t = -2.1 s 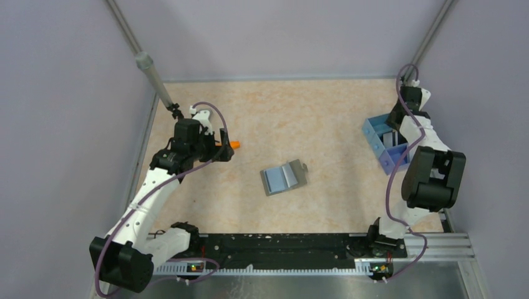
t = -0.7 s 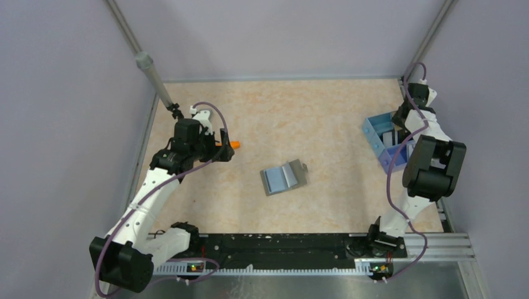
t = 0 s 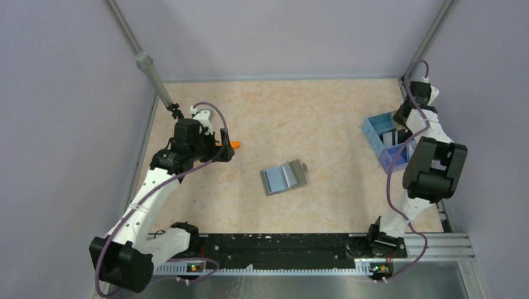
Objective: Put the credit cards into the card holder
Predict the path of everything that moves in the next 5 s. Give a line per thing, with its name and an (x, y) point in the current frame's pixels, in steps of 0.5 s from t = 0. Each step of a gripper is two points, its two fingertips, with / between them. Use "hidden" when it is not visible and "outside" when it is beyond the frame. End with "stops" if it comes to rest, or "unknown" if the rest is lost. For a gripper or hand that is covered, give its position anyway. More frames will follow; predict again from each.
gold credit card: hidden hidden hidden hidden (284, 172) (276, 180) (275, 179) (275, 171) (276, 166) (279, 167) (282, 170)
robot's left gripper: (210, 152)/(233, 152) (210, 152)/(233, 152) (213, 152)/(235, 153) (236, 158)/(253, 161) (261, 175)/(273, 181) (275, 187)/(275, 187) (276, 187)/(276, 187) (277, 174)/(277, 174) (276, 172)/(277, 171) (259, 181)/(270, 177) (261, 183)/(270, 180)
robot's right gripper: (400, 122)/(402, 123) (408, 120)/(408, 120) (417, 109)/(417, 109) (327, 132)/(327, 132) (284, 167)/(284, 167) (279, 170)/(279, 170) (279, 161)/(283, 160) (279, 164)/(283, 165) (274, 159)/(274, 159) (283, 162)/(283, 162) (288, 168)/(288, 168)

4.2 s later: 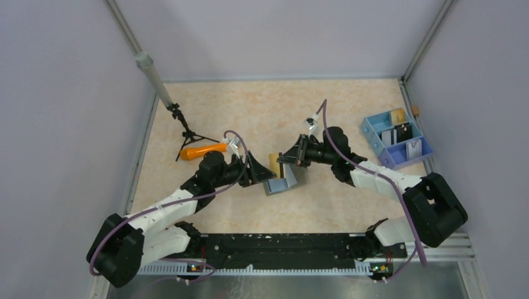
gold credit card: (277, 166) (280, 169) (284, 171) (288, 174) (288, 177) (288, 179) (282, 178) (285, 179) stops
robot's right gripper: (277, 159)/(277, 159) (285, 164)/(285, 164) (288, 170)/(288, 170) (288, 168)/(288, 168) (288, 170)/(288, 170) (289, 173)/(289, 173) (282, 173)/(282, 173) (282, 174)/(289, 174) (290, 177)/(298, 178) (292, 174)/(301, 176) (291, 180)/(298, 182)

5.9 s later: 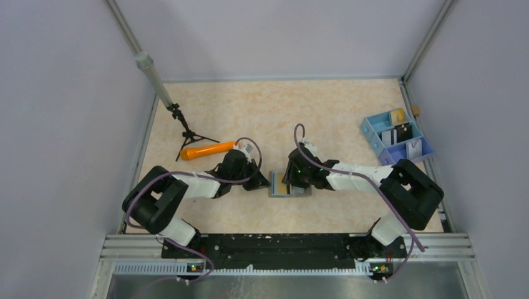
grey card holder: (290, 184) (288, 181) (284, 182) (282, 181) (277, 181) (270, 181) (274, 179) (277, 180) stops
robot's left gripper: (270, 184)/(270, 184) (269, 177)/(269, 177) (271, 172)/(271, 172) (268, 176)/(271, 175) (275, 179)/(276, 178) (260, 176)/(266, 175) (260, 179)/(267, 178) (255, 177)/(267, 174) (256, 178)/(269, 175) stops
robot's right gripper: (283, 181)/(290, 182) (279, 175)/(289, 177) (291, 165)/(305, 167) (300, 176)/(314, 178) (291, 172)/(294, 172) (277, 172)/(280, 172) (293, 171)/(296, 171) (299, 174)/(309, 175) (283, 168)/(293, 167) (275, 180)/(282, 179) (277, 181)/(286, 180)

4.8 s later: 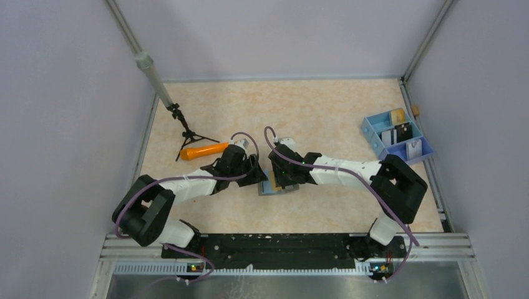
robot's right gripper: (277, 182)/(285, 180) (275, 182)/(284, 181) (271, 183)/(280, 182) (278, 183)/(289, 182) (273, 184)/(284, 183) (301, 162)/(313, 163) (311, 179)/(319, 180) (292, 177)/(300, 177) (280, 181)/(290, 182) (273, 181)/(279, 183) (281, 179)/(281, 179)

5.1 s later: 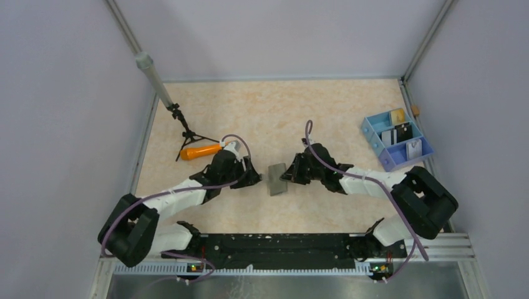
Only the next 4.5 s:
grey card holder: (278, 179) (281, 162) (282, 155) (281, 153) (281, 147) (282, 146) (285, 150) (285, 154) (284, 165) (279, 171)
robot's left gripper: (248, 181)/(261, 178) (259, 159)/(276, 167) (271, 164)/(292, 179) (277, 165)/(278, 166) (273, 159)/(273, 159) (281, 158)/(281, 158) (283, 165)/(283, 165) (265, 162)/(279, 167) (271, 170)/(284, 176) (277, 175)/(277, 175)
robot's right gripper: (282, 177)/(282, 178) (286, 160)/(286, 160) (285, 158)/(285, 158) (285, 154)/(286, 154) (303, 136)/(319, 146) (293, 147)/(305, 147) (292, 145)/(296, 143) (288, 145)/(289, 144) (281, 158)/(282, 158) (283, 152)/(296, 150)

